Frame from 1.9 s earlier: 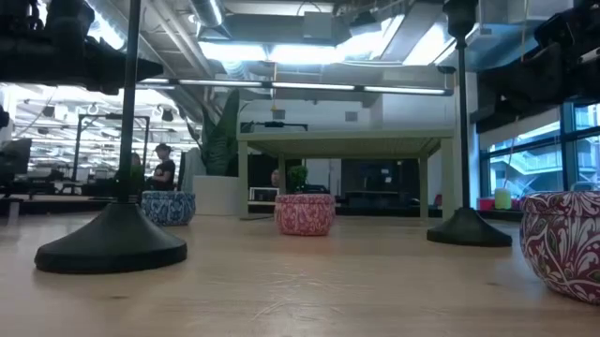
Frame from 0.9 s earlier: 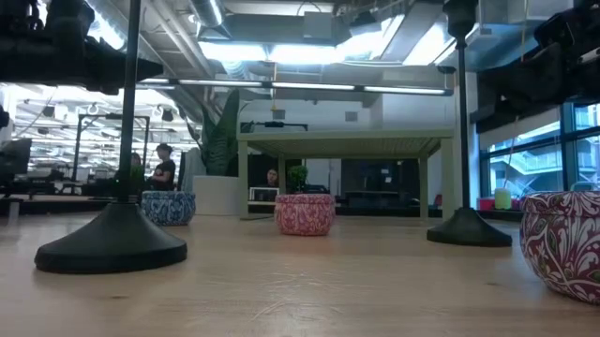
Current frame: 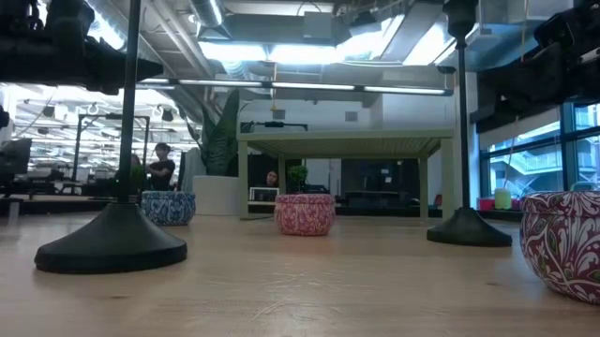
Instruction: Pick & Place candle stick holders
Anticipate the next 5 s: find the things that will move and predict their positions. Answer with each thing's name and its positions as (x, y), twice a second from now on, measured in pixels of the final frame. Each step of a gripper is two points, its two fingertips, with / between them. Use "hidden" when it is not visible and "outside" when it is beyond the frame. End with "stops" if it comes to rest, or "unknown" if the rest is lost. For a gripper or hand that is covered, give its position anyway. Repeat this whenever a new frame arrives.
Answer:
robot's left gripper: (163, 69)/(163, 69) (163, 69)/(163, 69) (163, 69)/(163, 69) (162, 63)/(162, 63) (161, 56)/(161, 56) (157, 38)/(157, 37) (173, 31)/(168, 21) (184, 12)/outside (184, 12)/(178, 2) stops
robot's right gripper: (480, 77)/(478, 78) (480, 77)/(478, 78) (480, 77)/(478, 78) (475, 71)/(474, 71) (478, 42)/(477, 43) (479, 27)/(472, 36) outside/(483, 9) outside/(472, 6) (465, 11)/(437, 39) outside/(442, 28) (463, 5)/(437, 25)

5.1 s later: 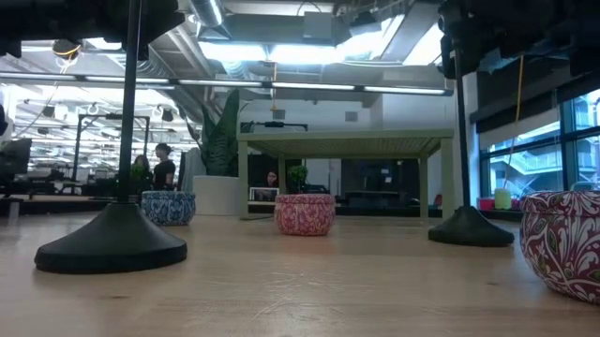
black candlestick holder: (463, 124) (422, 81) (403, 45) (405, 47) (402, 63) (403, 78) (404, 84) stops
robot's right gripper: (461, 7)/(439, 24) outside outside outside (396, 17)/(400, 22) (397, 32)/(400, 37) (399, 37)/(402, 42) (397, 36)/(403, 44) (406, 18)/(412, 30) outside outside

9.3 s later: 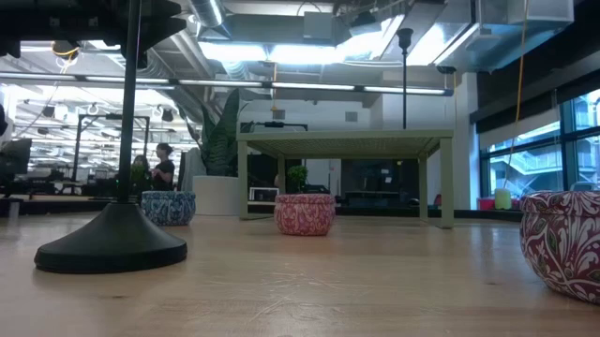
black candlestick holder: hidden hidden (426, 51) (368, 46) (354, 72) (354, 80) stops
robot's left gripper: (186, 23)/(182, 11) (186, 23)/(182, 11) (187, 25)/(183, 13) (187, 25)/(183, 14) (187, 25)/(183, 14) (187, 25)/(183, 14) (187, 25)/(183, 14) (187, 25)/(183, 14) (187, 24)/(183, 13) outside (274, 2)/outside
robot's right gripper: outside (517, 54)/(517, 56) (405, 29)/(405, 30) (360, 35)/(361, 36) (348, 80)/(349, 81) (348, 93)/(349, 93) (348, 97)/(350, 97) (342, 92)/(350, 95) (346, 64)/(354, 66) (391, 13)/(395, 19) (440, 39)/(442, 45)

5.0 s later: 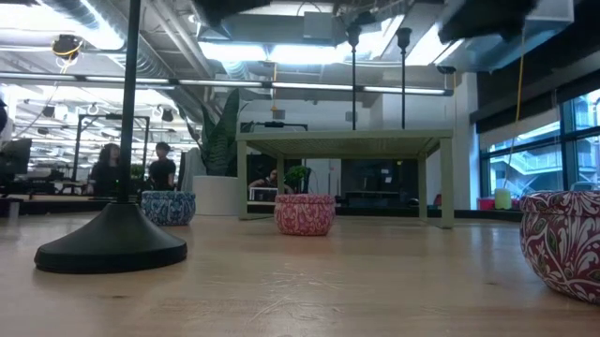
robot's left gripper: (274, 2)/outside (315, 57)/(320, 52) (335, 92)/(341, 88) (351, 101)/(358, 97) (354, 100)/(359, 98) (359, 86)/(359, 86) (360, 82)/(361, 82) (363, 93)/(363, 92) (365, 93)/(367, 92) (363, 94)/(368, 91) (359, 75)/(367, 69)
robot's right gripper: (440, 39)/(442, 45) (473, 76)/(472, 81) (481, 61)/(479, 69) (481, 60)/(479, 68) (481, 60)/(479, 68) (481, 60)/(478, 68) (479, 53)/(476, 60) (476, 42)/(473, 49) stops

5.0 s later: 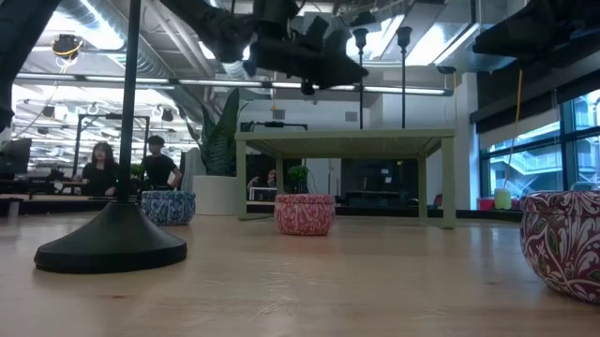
black candlestick holder: (124, 133) (124, 133) (124, 133) (124, 133) (124, 133) (124, 133) (124, 133) (161, 108) (224, 67) (277, 45) (314, 45)
robot's left gripper: (359, 75)/(367, 69) (330, 25)/(334, 17) outside outside (148, 23)/outside (148, 13)/outside outside outside outside outside outside

